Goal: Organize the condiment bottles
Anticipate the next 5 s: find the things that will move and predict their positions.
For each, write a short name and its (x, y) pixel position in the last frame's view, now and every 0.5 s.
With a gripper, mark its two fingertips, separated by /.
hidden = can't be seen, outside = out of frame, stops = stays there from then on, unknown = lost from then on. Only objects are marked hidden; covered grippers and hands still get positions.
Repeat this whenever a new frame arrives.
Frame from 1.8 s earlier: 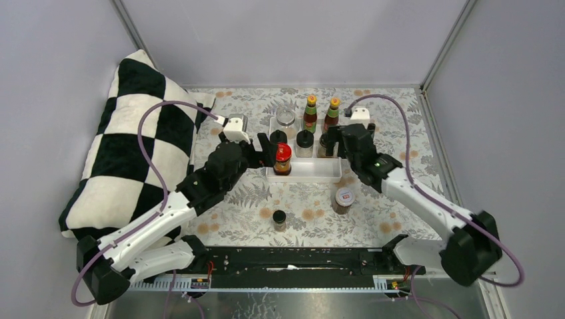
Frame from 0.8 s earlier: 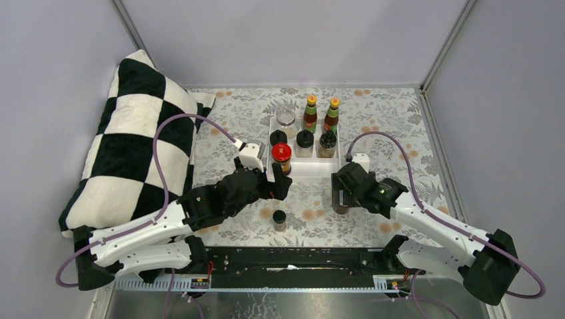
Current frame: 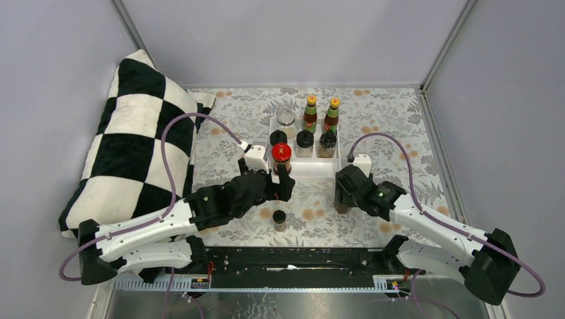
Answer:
white-lidded sauce jar: (343, 200) (347, 199) (347, 184) (338, 163) (334, 150) (330, 152) (328, 159) stops
robot's left gripper: (268, 176)/(294, 181) (271, 179)/(297, 184) (271, 180)/(297, 185) (271, 181)/(297, 186) (271, 183)/(296, 188) (270, 183)/(296, 187) (271, 183)/(296, 187) (270, 183)/(296, 187) (270, 183)/(295, 187) (265, 183)/(291, 187) (254, 181)/(280, 183)
robot's right gripper: (337, 196)/(356, 196) (341, 197)/(359, 197) (342, 181)/(362, 181) (332, 158)/(352, 156) (322, 145)/(342, 143) (323, 145)/(341, 145) (320, 154)/(338, 154) (318, 158)/(335, 157) (315, 158)/(336, 157) (324, 158)/(347, 158) (321, 173)/(345, 170)

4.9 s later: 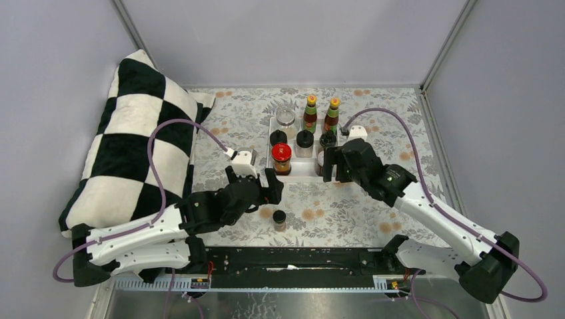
robot's left gripper: (256, 182)/(283, 184) (239, 170)/(264, 168) (233, 159)/(258, 157) (226, 152)/(247, 147) (227, 152)/(248, 148) (227, 152)/(248, 148) (227, 152)/(248, 149) (227, 155)/(248, 151) (228, 158)/(248, 155) stops
robot's right gripper: (322, 169)/(347, 167) (309, 188)/(333, 180) (295, 211)/(318, 198) (291, 212)/(314, 199) (278, 218)/(299, 202) (273, 227)/(290, 211) (273, 226)/(286, 214) (273, 221)/(283, 212) (274, 195)/(285, 187) (307, 140)/(320, 135) (305, 146)/(317, 142)

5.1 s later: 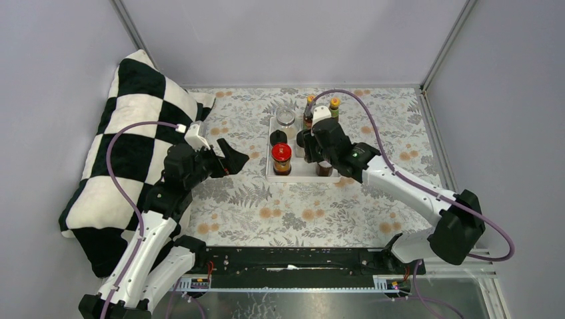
robot's left gripper: (228, 159)/(249, 156) (229, 159)/(249, 157) (229, 160)/(249, 157) (229, 160)/(249, 157) (229, 160)/(249, 157) (228, 159)/(248, 157) (223, 155)/(243, 154) (221, 166)/(241, 169) (222, 184)/(240, 189) (230, 185)/(245, 187) (223, 167)/(242, 167)
robot's right gripper: (306, 149)/(317, 145) (304, 158)/(315, 154) (301, 160)/(311, 155) (300, 163)/(312, 158) (294, 164)/(314, 157) (301, 156)/(325, 147) (316, 160)/(341, 151) (327, 172)/(352, 163) (328, 186)/(349, 178) (331, 192)/(352, 185) (335, 182)/(359, 178)

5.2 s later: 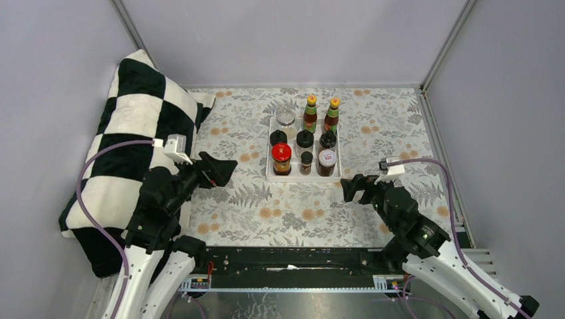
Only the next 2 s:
robot's left gripper: (216, 161)/(237, 161) (224, 150)/(248, 149) (215, 139)/(235, 134) (208, 138)/(230, 135) (209, 140)/(231, 136)
robot's right gripper: (341, 179)/(366, 176) (351, 171)/(377, 171) (364, 156)/(390, 162) (375, 152)/(397, 163) (372, 148)/(393, 156)

